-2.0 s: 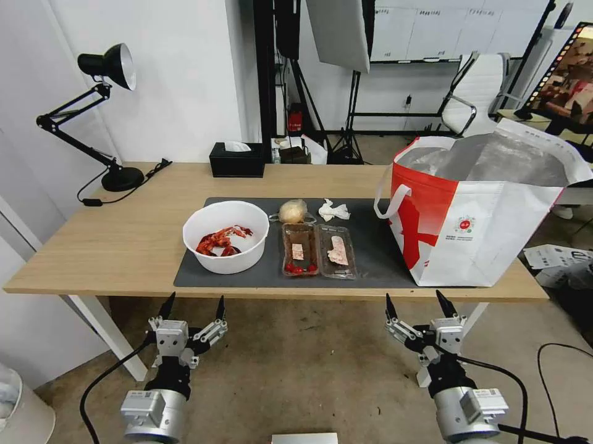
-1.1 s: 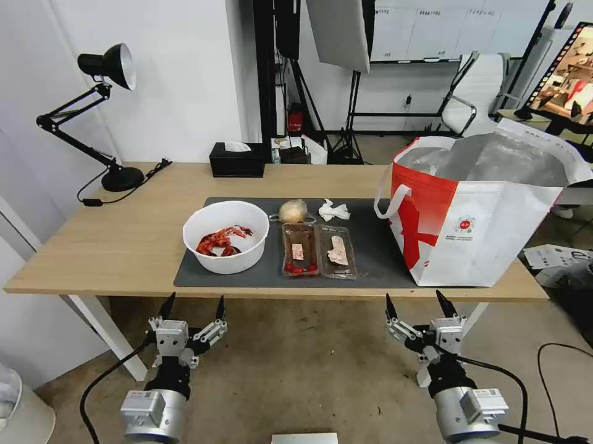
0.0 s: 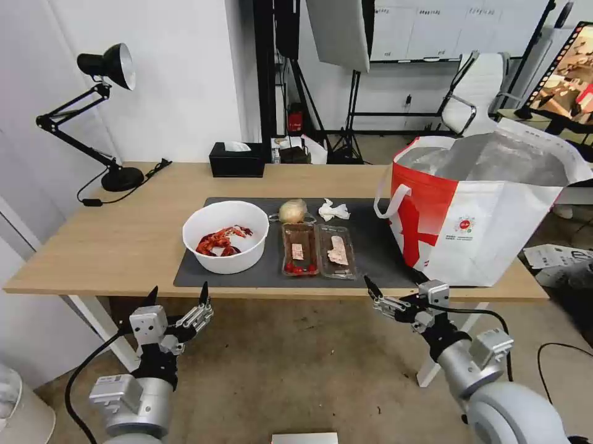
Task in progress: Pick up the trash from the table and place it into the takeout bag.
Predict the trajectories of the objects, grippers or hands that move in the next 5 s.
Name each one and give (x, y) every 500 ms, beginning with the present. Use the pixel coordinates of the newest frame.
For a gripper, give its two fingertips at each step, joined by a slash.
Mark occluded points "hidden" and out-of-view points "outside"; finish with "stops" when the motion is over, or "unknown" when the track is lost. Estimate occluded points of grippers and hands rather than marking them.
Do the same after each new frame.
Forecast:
clear plastic clamshell box: (319, 252) (319, 252) (319, 252) (319, 252) (318, 251) (315, 248) (308, 246) (303, 247) stops
robot's left gripper: (154, 290)/(206, 284) (153, 289)/(205, 283) (147, 289)/(201, 284) (148, 292)/(201, 287) (145, 294)/(197, 288) (144, 297)/(197, 290) (141, 298)/(195, 290) (139, 297)/(192, 290) (144, 292)/(196, 284) (210, 287)/(249, 282) (245, 269)/(276, 264)
robot's right gripper: (408, 268)/(367, 279) (398, 275)/(359, 279) (344, 283)/(325, 255) (338, 282)/(321, 253) (340, 283)/(322, 253) (345, 276)/(329, 246) (327, 237)/(308, 214) (306, 256)/(285, 233) (313, 200)/(287, 201) (280, 222)/(275, 228) (285, 230)/(285, 230)

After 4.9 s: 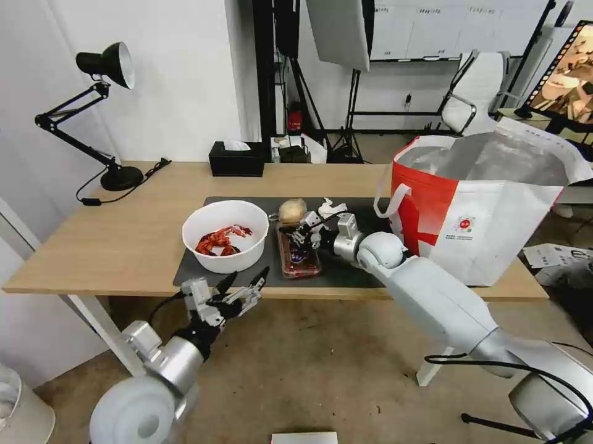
clear plastic clamshell box: (299, 250) (300, 250) (300, 250) (300, 250) (300, 250) (300, 249) (300, 248) (294, 189) (362, 101) (482, 110) hidden
robot's left gripper: (237, 273)/(268, 268) (262, 269)/(291, 262) (273, 261)/(298, 247) (277, 259)/(301, 245) (280, 264)/(303, 249) (288, 261)/(297, 255) (293, 256)/(293, 256) (293, 214)/(293, 214) (342, 98)/(342, 98) (499, 110)/(499, 110) (471, 123)/(483, 132)
robot's right gripper: (282, 229)/(282, 229) (288, 231)/(288, 232) (292, 228)/(292, 229) (296, 227)/(296, 227) (294, 227)/(294, 227) (293, 228)/(293, 228) (296, 229)/(295, 230) (348, 187)/(345, 187) (366, 257)/(342, 258) (361, 278)/(326, 282) (361, 280)/(325, 285)

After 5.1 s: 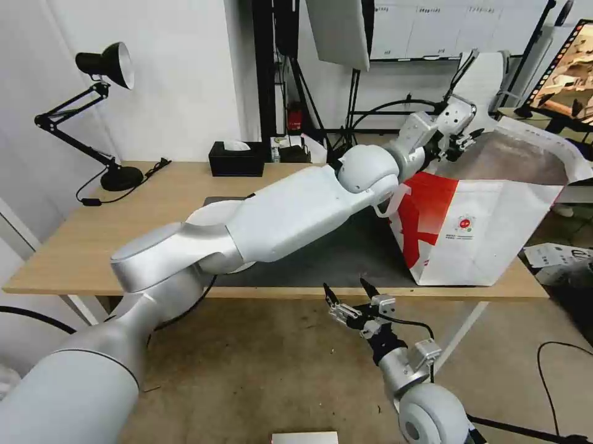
robot's left gripper: (468, 118)/(483, 130) (372, 126)/(408, 149) (234, 213)/(275, 232) (188, 291)/(233, 300) (193, 297)/(237, 305) (195, 292)/(239, 301) (194, 288)/(238, 297) stops
robot's right gripper: (361, 280)/(326, 285) (378, 265)/(339, 272) (415, 256)/(370, 265) (428, 295)/(385, 302) (423, 301)/(381, 307) (384, 262)/(345, 274) (345, 217)/(309, 223) (356, 203)/(321, 201) (357, 208)/(325, 208) (348, 211)/(317, 213) (343, 215)/(323, 216)

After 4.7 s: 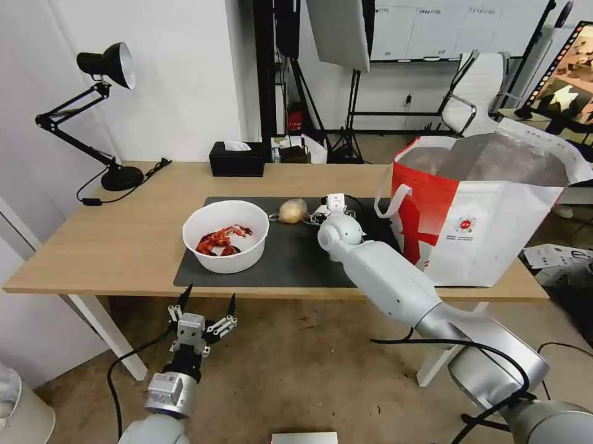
crumpled white tissue: (334, 211) hidden hidden (372, 140) (459, 129) hidden hidden hidden hidden hidden hidden
robot's left gripper: (190, 287)/(235, 295) (190, 287)/(235, 295) (191, 286)/(236, 294) (191, 285)/(236, 293) (202, 289)/(247, 298) (201, 290)/(246, 298) (198, 285)/(244, 293) (194, 284)/(240, 291) (196, 290)/(242, 298) (199, 294)/(244, 301) (202, 293)/(247, 300)
robot's right gripper: (348, 212)/(318, 214) (341, 217)/(326, 218) (333, 208)/(332, 208) (365, 146)/(365, 146) (455, 138)/(453, 138) (477, 139)/(446, 138) (440, 143)/(394, 143) (415, 219)/(372, 234) (405, 298)/(366, 309) (399, 294)/(361, 306) (343, 218)/(309, 228)

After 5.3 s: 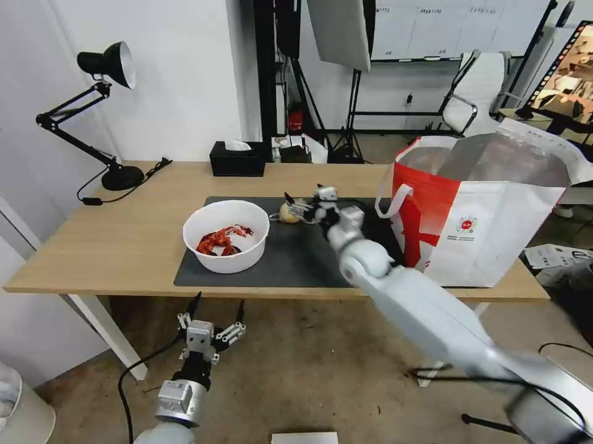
plastic-wrapped round bun: (293, 212) (293, 212) (293, 212) (293, 212) (302, 200) (380, 127) (472, 109) (465, 130) hidden hidden hidden
robot's left gripper: (199, 295)/(243, 302) (193, 295)/(238, 302) (193, 295)/(238, 302) (193, 295)/(239, 302) (195, 295)/(240, 302) (194, 292)/(240, 299) (199, 294)/(244, 302) (198, 294)/(245, 303) (199, 293)/(245, 302) (178, 286)/(229, 292) (169, 286)/(221, 290)
robot's right gripper: (315, 186)/(283, 194) (303, 199)/(274, 210) (303, 203)/(275, 213) (303, 206)/(282, 214) (302, 203)/(297, 205) (366, 122)/(362, 123) (479, 112)/(474, 112) (483, 127)/(456, 130) (506, 128)/(450, 133) (433, 142)/(388, 145) (422, 250)/(378, 263)

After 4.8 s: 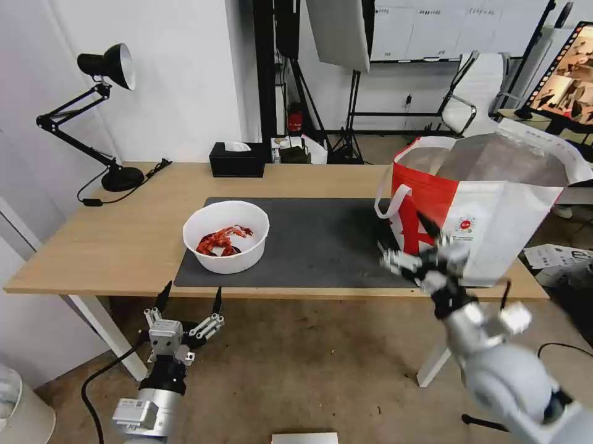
white bowl with crayfish shells: (226, 236) (226, 236) (226, 236) (226, 236) (226, 236) (226, 236) (226, 236) (228, 238) (228, 224) (228, 194) (289, 151)
robot's left gripper: (169, 285)/(220, 289) (172, 287)/(223, 292) (161, 283)/(212, 284) (158, 237)/(198, 236) (146, 220)/(183, 218) (174, 229)/(205, 224) (182, 233)/(207, 228) (193, 233)/(201, 231) (197, 221)/(197, 221) (188, 168)/(188, 168) (244, 139)/(244, 139)
robot's right gripper: (418, 213)/(374, 227) (419, 283)/(377, 295) stops

